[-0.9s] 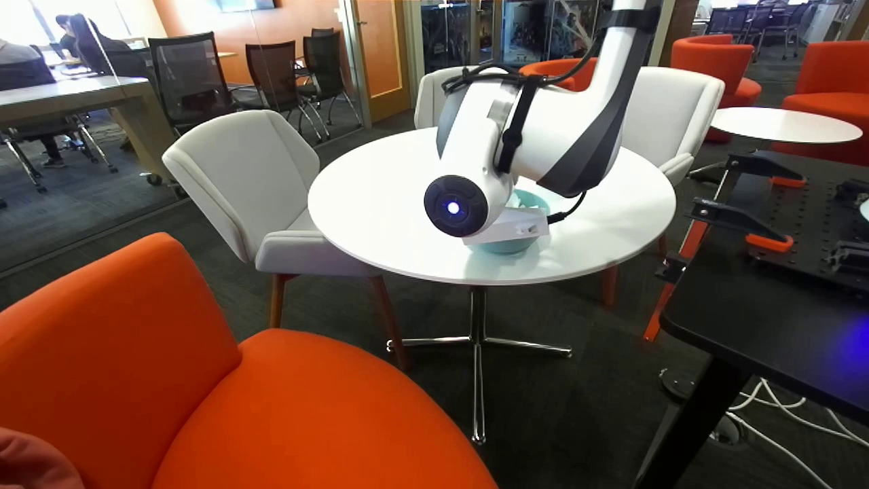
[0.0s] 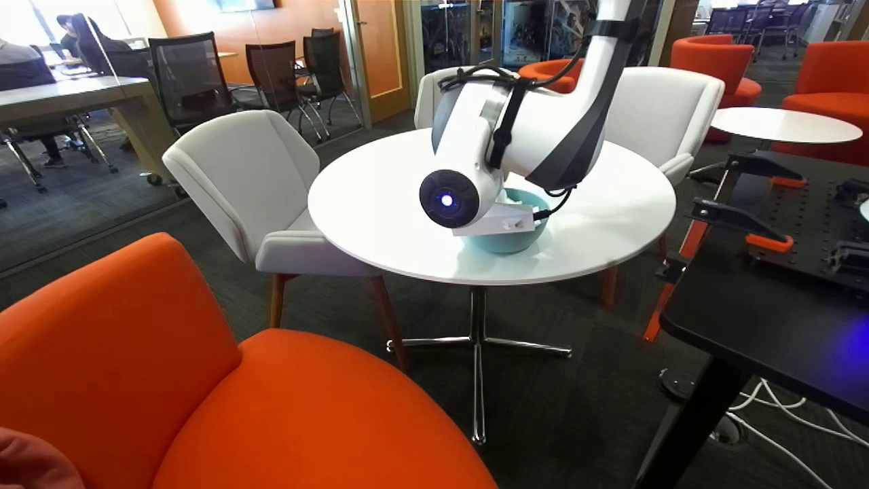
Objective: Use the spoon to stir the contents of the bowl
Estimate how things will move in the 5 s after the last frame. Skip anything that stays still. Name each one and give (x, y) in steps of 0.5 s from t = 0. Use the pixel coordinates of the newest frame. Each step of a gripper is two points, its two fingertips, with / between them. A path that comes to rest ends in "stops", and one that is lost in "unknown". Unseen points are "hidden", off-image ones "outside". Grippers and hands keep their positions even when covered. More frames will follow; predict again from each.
white plastic spoon: hidden hidden hidden hidden hidden hidden hidden hidden (465, 127) (447, 151) (437, 171)
gripper: (497, 158)/(492, 159) (489, 174)/(484, 175) (477, 188)/(472, 189) (501, 177)/(496, 179) (504, 165)/(499, 167) (491, 150)/(485, 151) (484, 113)/(478, 113) (486, 110)/(481, 110) (476, 102)/(471, 101) (457, 143)/(453, 141) (450, 166)/(447, 164)

